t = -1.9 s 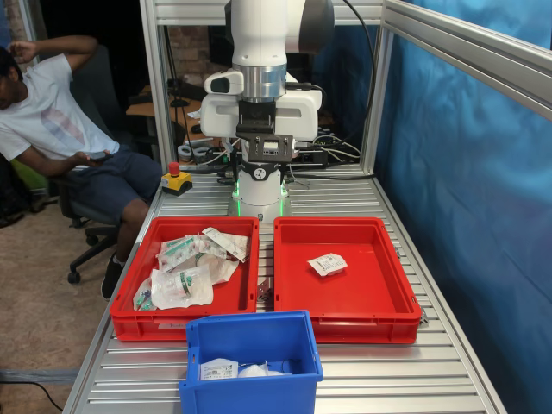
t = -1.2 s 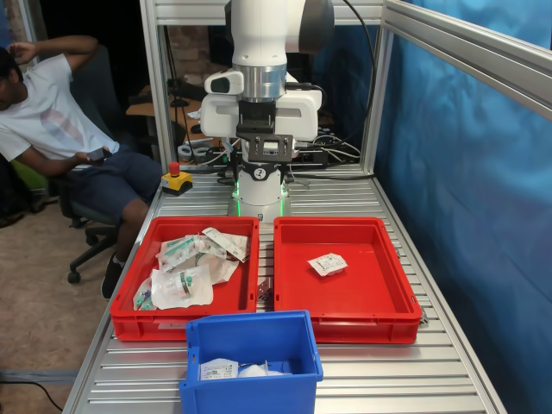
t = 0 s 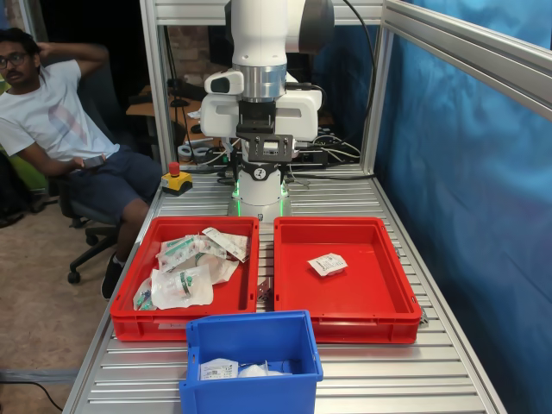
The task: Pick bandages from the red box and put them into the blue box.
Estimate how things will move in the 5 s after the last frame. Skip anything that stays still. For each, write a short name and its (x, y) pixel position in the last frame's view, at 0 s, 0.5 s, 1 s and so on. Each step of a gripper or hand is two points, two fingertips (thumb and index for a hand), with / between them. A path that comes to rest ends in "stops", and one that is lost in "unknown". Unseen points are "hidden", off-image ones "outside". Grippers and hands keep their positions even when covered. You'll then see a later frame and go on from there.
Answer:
gripper: (237, 173)/(280, 176) (237, 173)/(280, 176) (237, 173)/(280, 176) (237, 173)/(280, 176) (237, 173)/(280, 176) (256, 177)/(299, 179) (283, 207)/(324, 206) (301, 227)/(338, 224) (304, 237)/(339, 233) (303, 242)/(336, 238) (307, 246)/(338, 242)

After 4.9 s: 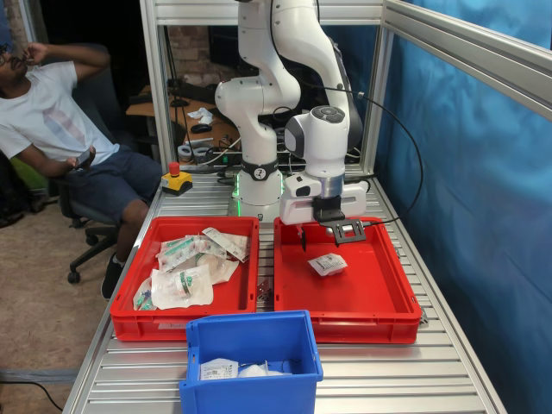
white bandage packet: (328, 265) (328, 265) (328, 265) (329, 265) (330, 265) (333, 264) (335, 264) (334, 258) (328, 246) (312, 188) (276, 203)
hand on the left: (78, 160)/(88, 165) (84, 164)/(91, 169) (89, 168)/(95, 173) stops
hand on the right: (28, 63)/(23, 55) (28, 64)/(24, 56) (28, 65)/(24, 56) (29, 65)/(24, 56) (30, 66)/(24, 56) (31, 66)/(26, 59) (35, 67)/(30, 62) (36, 69)/(31, 62) (35, 72)/(31, 66) (34, 74)/(28, 70) (85, 110)/(80, 103)
gripper: (305, 245)/(337, 241) (316, 248)/(347, 243) (322, 255)/(351, 249) (324, 263)/(353, 257) (326, 265)/(355, 259) (331, 265)/(352, 260) (337, 264)/(347, 262) (340, 263)/(344, 262) (330, 243)/(335, 242) (309, 192)/(315, 191) (272, 200)/(278, 201)

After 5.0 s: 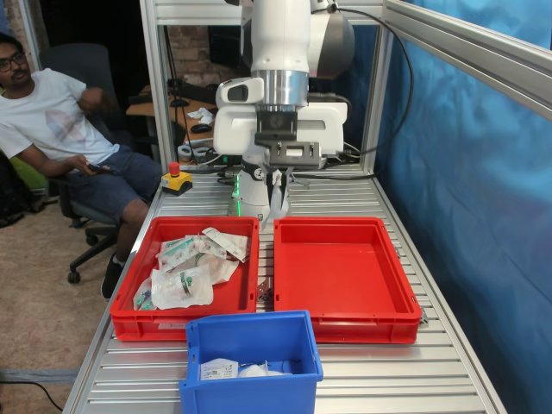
white bandage packet: (276, 203) (272, 257) (273, 287) (273, 294) (276, 329) (280, 365) (281, 372) stops
hand on the right: (85, 110)/(80, 103) (129, 156)/(135, 160) (128, 161)/(133, 167) (129, 161)/(134, 167) (138, 148)/(144, 152) (147, 134)/(154, 137) (170, 127)/(177, 129) (196, 123)/(204, 123) (212, 120)/(220, 120) outside outside
gripper: (272, 200)/(278, 201) (269, 249)/(275, 250) (271, 280)/(278, 281) (272, 287)/(278, 289) (267, 285)/(274, 287) (255, 283)/(285, 289) (246, 275)/(294, 284) (240, 234)/(290, 243) (246, 200)/(294, 202) (244, 170)/(289, 172) (248, 166)/(294, 167)

